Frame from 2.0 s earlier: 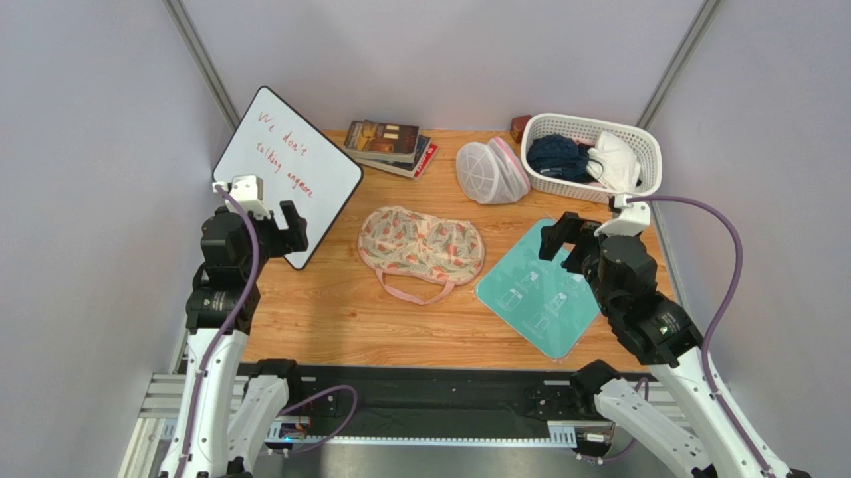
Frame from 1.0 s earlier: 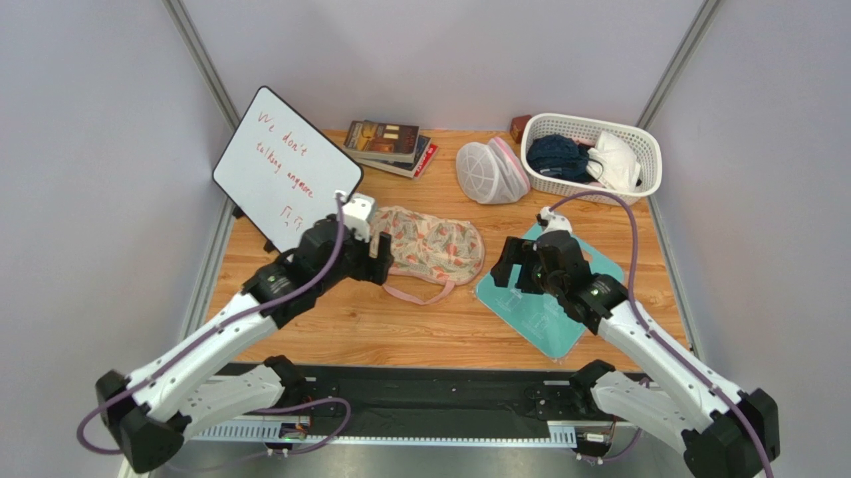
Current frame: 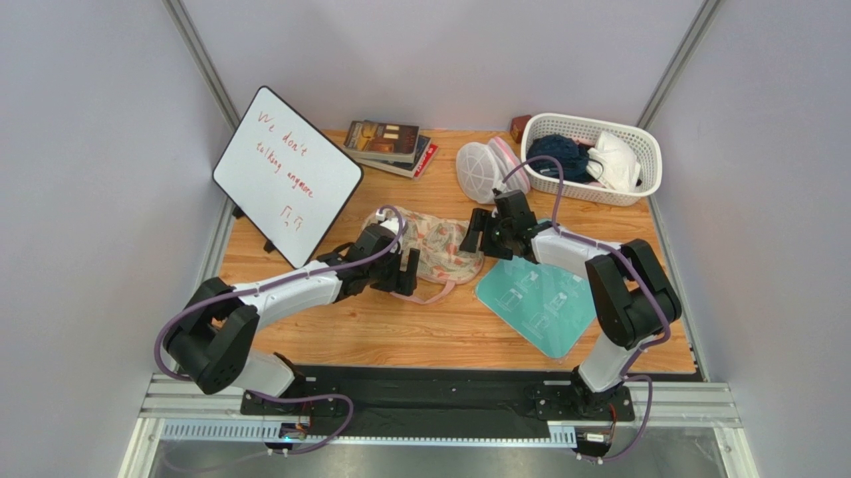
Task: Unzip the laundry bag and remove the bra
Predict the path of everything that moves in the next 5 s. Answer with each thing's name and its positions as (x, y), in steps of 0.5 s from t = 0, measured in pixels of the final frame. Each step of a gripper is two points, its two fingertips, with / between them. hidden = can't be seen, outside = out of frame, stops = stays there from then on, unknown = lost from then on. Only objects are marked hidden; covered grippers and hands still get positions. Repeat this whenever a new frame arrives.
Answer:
floral mesh laundry bag: (422, 247) (423, 253) (425, 265) (431, 267) (429, 267) (423, 268) (422, 267) (421, 267) (420, 267) (416, 267) (412, 268)
robot's left gripper: (384, 276)/(415, 284) (382, 274)/(413, 280) (380, 265)/(411, 272) (378, 257)/(410, 264) (374, 259)/(405, 261) (383, 245)/(415, 251) (404, 248)/(433, 257) (394, 247)/(424, 255) stops
robot's right gripper: (463, 247)/(486, 252) (458, 265)/(475, 268) (437, 310)/(466, 308) (454, 261)/(484, 261) (439, 268)/(466, 267) (448, 268)/(476, 265) (477, 299)/(501, 298) (476, 298)/(497, 292) (464, 288)/(482, 279) (453, 293)/(461, 287) (450, 299)/(456, 294)

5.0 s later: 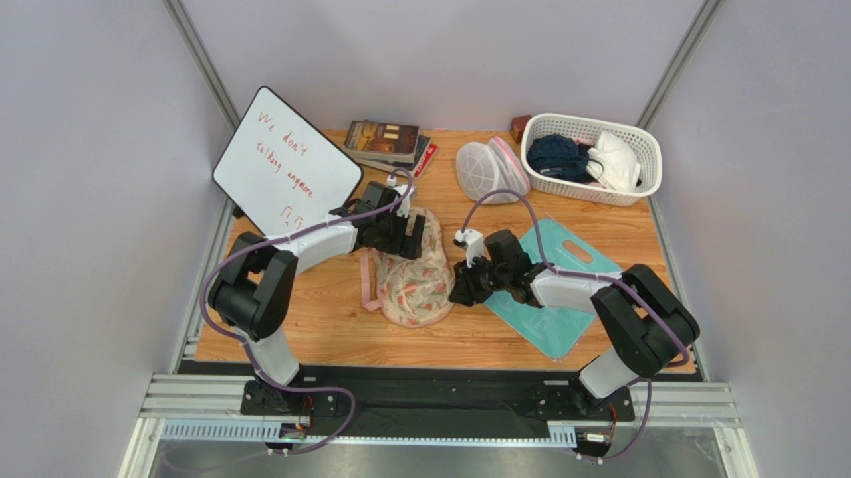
robot's left gripper: (392, 246)/(420, 254) (392, 246)/(420, 255) (392, 246)/(420, 255) (390, 246)/(419, 256) (410, 235)/(440, 248) (413, 245)/(443, 255) stops

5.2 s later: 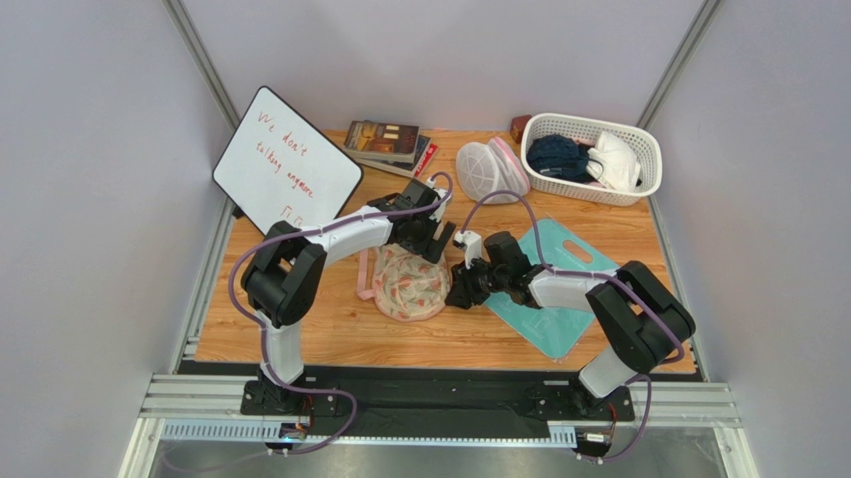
floral mesh laundry bag: (408, 266) (409, 266) (411, 267) (415, 268) (418, 268) (418, 266) (417, 266) (415, 266) (412, 270) (404, 284) (402, 294)
robot's left gripper: (411, 245)/(439, 259) (411, 245)/(439, 260) (411, 245)/(439, 260) (414, 241)/(444, 253) (422, 243)/(451, 253) (425, 245)/(441, 251) (433, 248)/(433, 248) (433, 249)/(433, 249) (432, 250)/(432, 250) (401, 262)/(409, 265) (406, 258)/(435, 271)
robot's right gripper: (446, 301)/(454, 295) (450, 299)/(453, 296) (455, 299)/(455, 299) (460, 303)/(460, 303) (460, 303)/(461, 303) (458, 303)/(458, 303) (456, 306)/(456, 306) (448, 314)/(448, 314) (446, 322)/(446, 322) (456, 315)/(456, 315) (469, 301)/(469, 301)

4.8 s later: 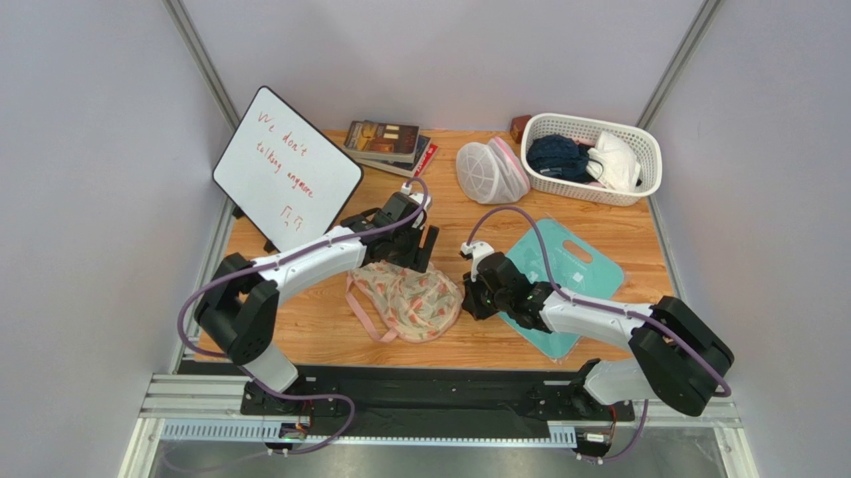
floral mesh laundry bag: (402, 293) (403, 295) (404, 298) (405, 299) (413, 292) (414, 287) (412, 284) (402, 312) (395, 310) (402, 306) (410, 302)
robot's left gripper: (398, 255)/(427, 265) (416, 274)/(443, 288) (425, 277)/(435, 283) (434, 280)/(434, 280) (437, 278)/(437, 278) (440, 277)/(440, 277) (439, 275)/(439, 275) (409, 275)/(431, 281) (411, 289)/(435, 301) (421, 295)/(434, 301) (427, 290)/(442, 297)
robot's right gripper: (466, 305)/(466, 305) (467, 300)/(467, 300) (466, 301)/(466, 301) (468, 303)/(468, 303) (469, 313)/(469, 313) (460, 329)/(460, 328) (452, 334)/(452, 334) (471, 300)/(471, 300) (463, 290)/(463, 290) stops

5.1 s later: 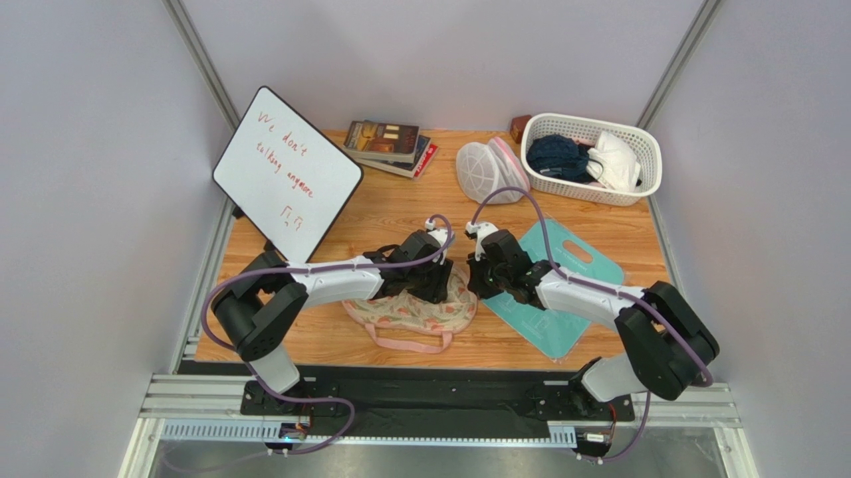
floral mesh laundry bag: (411, 301) (416, 303) (411, 302) (400, 300) (390, 298) (392, 304) stops
robot's left gripper: (430, 289)/(444, 296) (434, 289)/(448, 295) (428, 290)/(442, 296) (423, 289)/(436, 295) (409, 285)/(422, 290) (413, 296)/(424, 303) stops
robot's right gripper: (471, 288)/(471, 288) (478, 290)/(478, 290) (477, 293)/(477, 293) (472, 302)/(472, 302) (476, 311)/(477, 311) (451, 294)/(465, 287) (450, 302)/(461, 296) (447, 301)/(455, 297) (450, 301)/(451, 300) (454, 302)/(455, 301) (457, 301)/(458, 301)

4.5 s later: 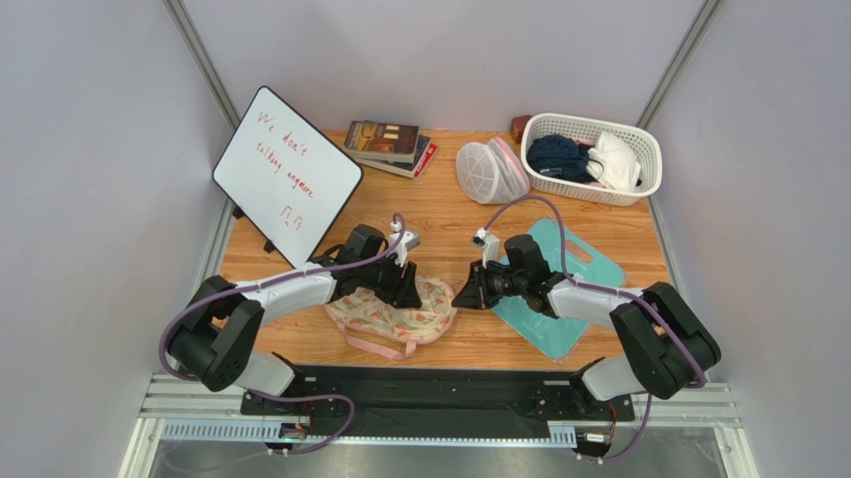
robot's left gripper: (409, 296)/(419, 303) (408, 295)/(419, 302) (411, 288)/(424, 297) (427, 269)/(441, 282) (443, 266)/(453, 281) (447, 281)/(454, 293) (450, 289)/(450, 289) (446, 287)/(446, 287) (442, 281)/(442, 281) (438, 274)/(438, 274) (435, 267)/(435, 267)
robot's right gripper: (455, 302)/(456, 302) (457, 301)/(458, 301) (464, 305)/(464, 304) (466, 307)/(466, 307) (466, 308)/(466, 308) (467, 307)/(467, 307) (469, 304)/(469, 304) stops

